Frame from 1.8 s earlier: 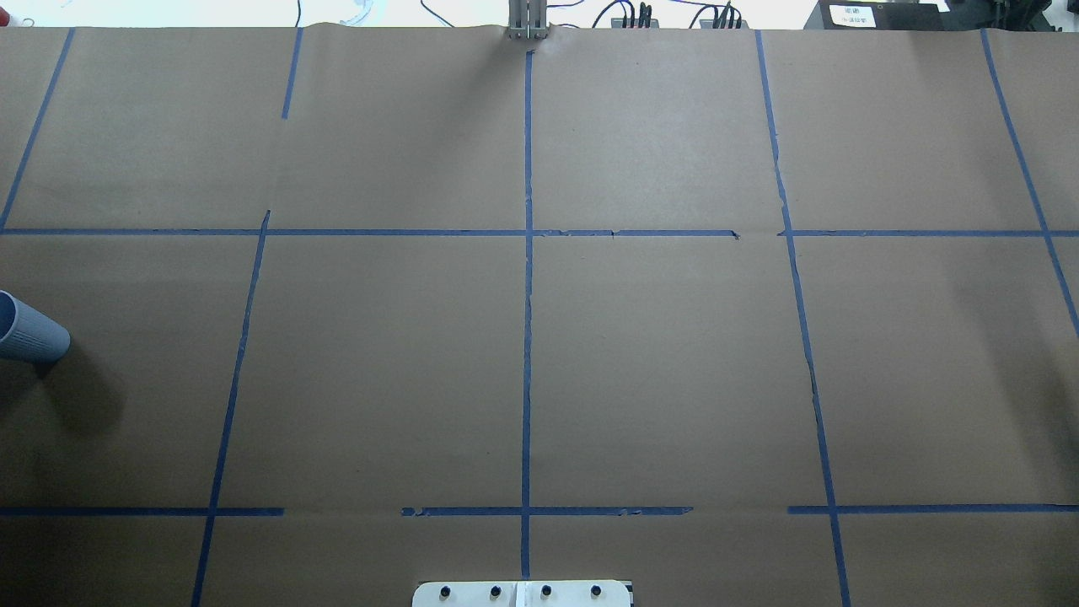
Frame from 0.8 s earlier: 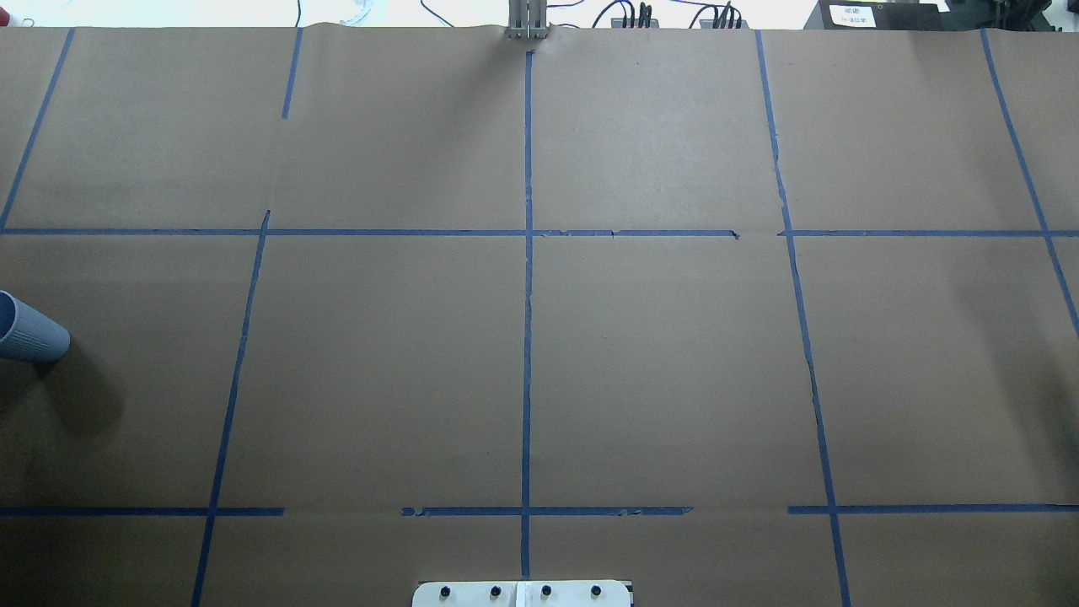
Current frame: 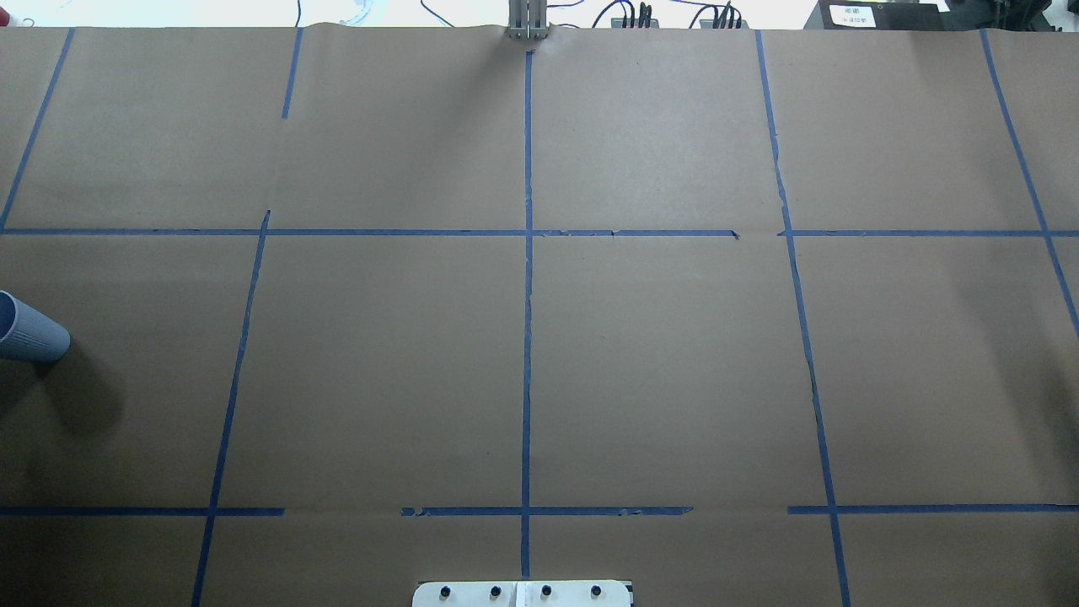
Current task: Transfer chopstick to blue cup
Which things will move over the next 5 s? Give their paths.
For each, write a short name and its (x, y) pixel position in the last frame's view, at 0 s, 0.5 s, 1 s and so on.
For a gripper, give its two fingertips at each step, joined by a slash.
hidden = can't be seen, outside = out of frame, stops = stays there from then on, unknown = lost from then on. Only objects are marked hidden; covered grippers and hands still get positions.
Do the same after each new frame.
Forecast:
blue cup: (20, 327) (20, 327) (20, 327) (20, 326) (22, 320) (127, 294) (290, 268) (391, 278) (492, 289) (524, 294) (525, 296)
robot's left gripper: outside outside outside outside outside (3, 282)/(6, 281) (276, 276)/(279, 275) (448, 285)/(451, 284) (481, 289)/(484, 288) (496, 297)/(501, 295) (464, 265)/(513, 245)

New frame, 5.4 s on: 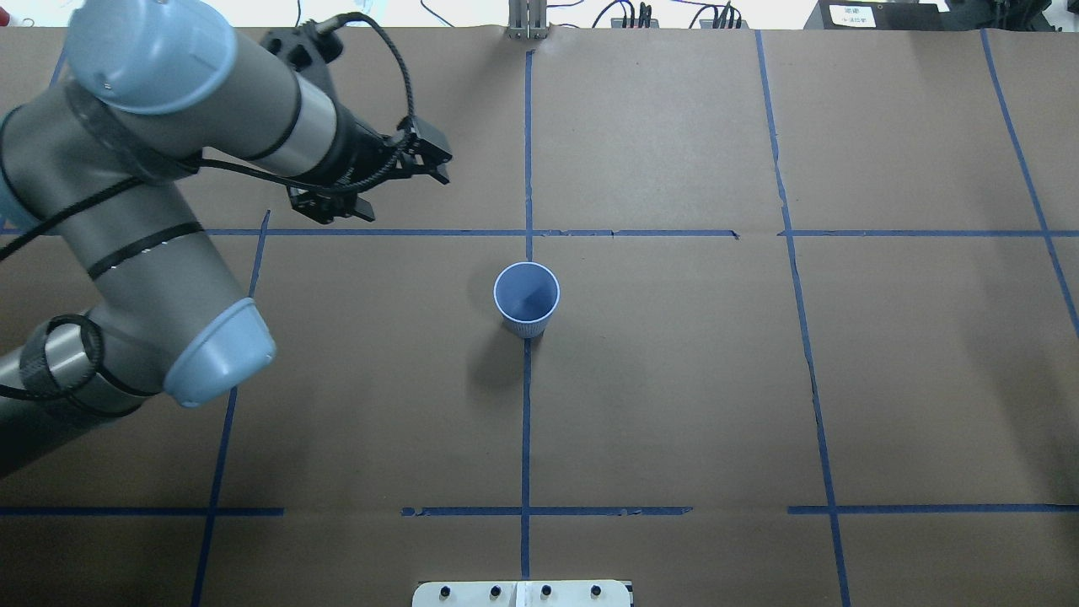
pink chopstick: hidden hidden hidden hidden hidden hidden hidden hidden hidden (974, 187) (836, 208)
robot's left gripper: (372, 212)/(439, 178) (338, 210)/(403, 175) (336, 210)/(401, 174) (333, 209)/(398, 174) (321, 216)/(386, 181) (316, 219)/(381, 184) (311, 224)/(376, 188) (312, 225)/(377, 189) (300, 227)/(365, 192) (217, 222)/(285, 193) (149, 225)/(220, 200)
robot's right gripper: outside outside outside outside outside outside outside outside outside outside (765, 211)/(771, 215)

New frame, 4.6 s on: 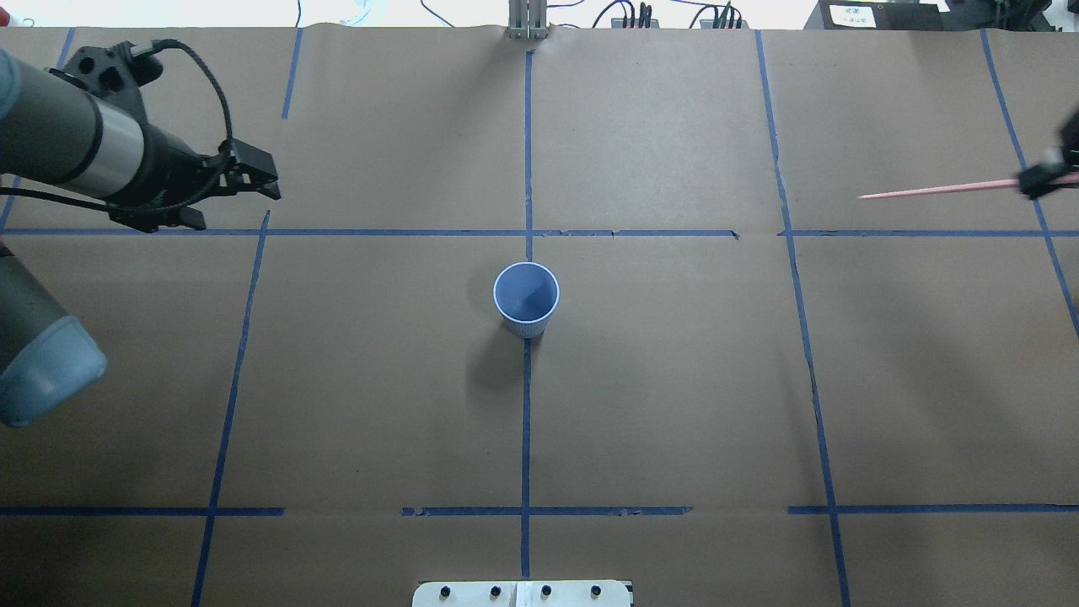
pink chopstick: (974, 187) (813, 211) (652, 235) (565, 255) (553, 281) (553, 301) stops
robot's left gripper: (205, 221)/(273, 193) (145, 226)/(215, 202) (132, 235)/(203, 211) (134, 234)/(205, 210) (135, 234)/(206, 208) (136, 234)/(207, 208) (121, 239)/(194, 219) outside/(71, 237) outside outside outside
robot's right gripper: (1035, 190)/(1041, 194) (736, 218)/(742, 221) (600, 237)/(607, 240) (574, 253)/(581, 257) (563, 258)/(571, 262) (543, 248)/(588, 271) (575, 196)/(647, 237) (769, 128)/(835, 160) (998, 173)/(1063, 181) outside outside

